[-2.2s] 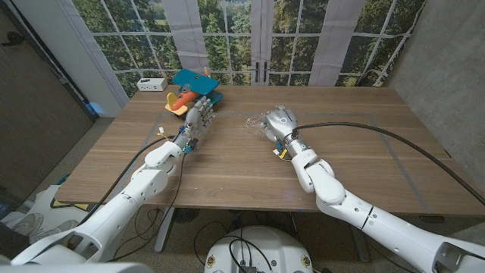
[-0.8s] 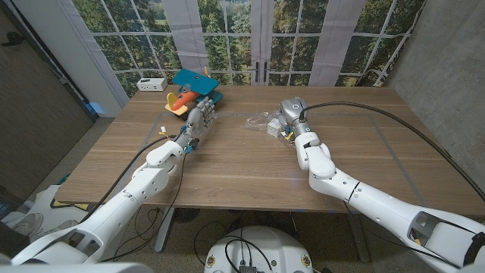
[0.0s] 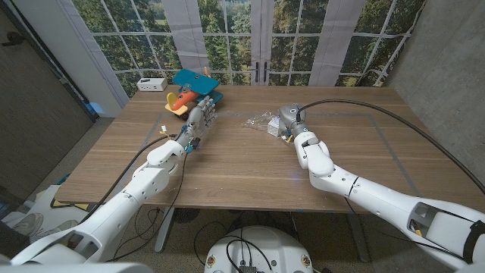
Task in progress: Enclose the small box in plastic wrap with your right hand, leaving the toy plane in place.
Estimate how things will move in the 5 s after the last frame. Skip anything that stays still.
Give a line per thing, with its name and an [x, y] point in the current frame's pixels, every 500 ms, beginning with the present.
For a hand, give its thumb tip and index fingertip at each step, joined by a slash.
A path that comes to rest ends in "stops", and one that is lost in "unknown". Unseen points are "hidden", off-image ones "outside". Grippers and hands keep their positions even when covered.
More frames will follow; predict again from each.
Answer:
right hand: [278, 120]/[280, 114] [281, 118]/[281, 110] [280, 109]/[281, 99] [270, 113]/[269, 105] [258, 124]/[255, 117] [249, 130]/[247, 124] [243, 133]/[240, 127] [244, 135]/[241, 128] [250, 135]/[247, 128] [252, 132]/[249, 124] [251, 130]/[249, 122]

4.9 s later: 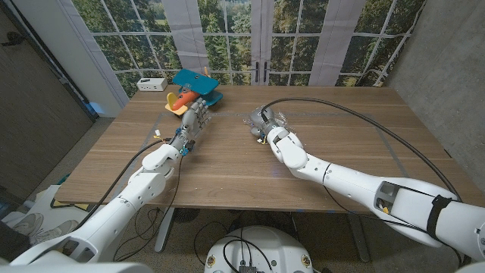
clear plastic wrap: [269, 126] [271, 126] [273, 126] [274, 126] [277, 126] stops
left hand: [193, 108]/[200, 99] [191, 109]/[199, 100] [189, 109]/[197, 100] [189, 108]/[197, 99] [192, 107]/[199, 99] [196, 106]/[202, 97] [198, 106]/[205, 97] stops
right hand: [252, 130]/[249, 123] [246, 128]/[246, 119] [249, 126]/[248, 115] [251, 124]/[250, 111] [257, 120]/[259, 103] [264, 118]/[267, 102] [267, 121]/[271, 104] [270, 123]/[274, 107] [273, 125]/[279, 108] [274, 127]/[280, 113] [272, 129]/[275, 118]

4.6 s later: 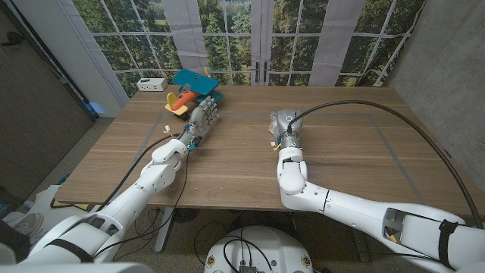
right hand: [274, 127]/[280, 114] [272, 129]/[274, 119] [273, 128]/[275, 116] [278, 125]/[281, 108] [281, 124]/[290, 107] [281, 130]/[296, 114] [283, 139]/[299, 122] [288, 145]/[301, 128] [292, 142]/[302, 128] [292, 136]/[300, 123] [290, 128]/[298, 116]

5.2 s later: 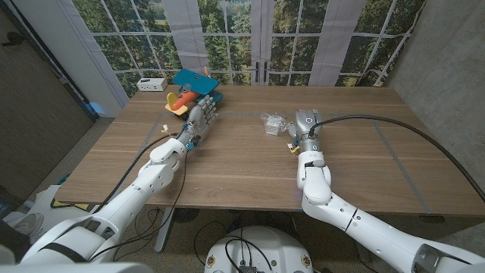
right hand: [289, 125]/[297, 113] [283, 121]/[289, 108] [276, 120]/[281, 106] [273, 121]/[277, 107] [270, 123]/[276, 109] [270, 124]/[277, 110] [271, 120]/[276, 108] [263, 113]/[270, 105] [253, 110]/[264, 105] [249, 117]/[260, 109] [244, 123]/[257, 114]

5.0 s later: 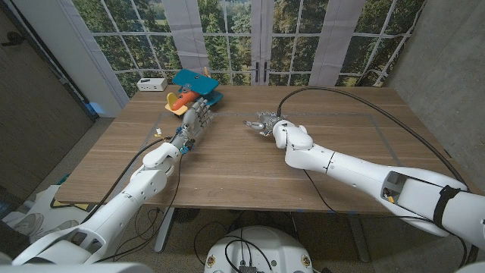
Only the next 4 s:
right hand: [244, 123]/[257, 114] [244, 123]/[257, 114] [246, 125]/[257, 114] [247, 121]/[255, 110] [249, 113]/[255, 104] [254, 104]/[258, 98] [262, 100]/[262, 96] [271, 98]/[267, 96] [276, 97]/[270, 96]

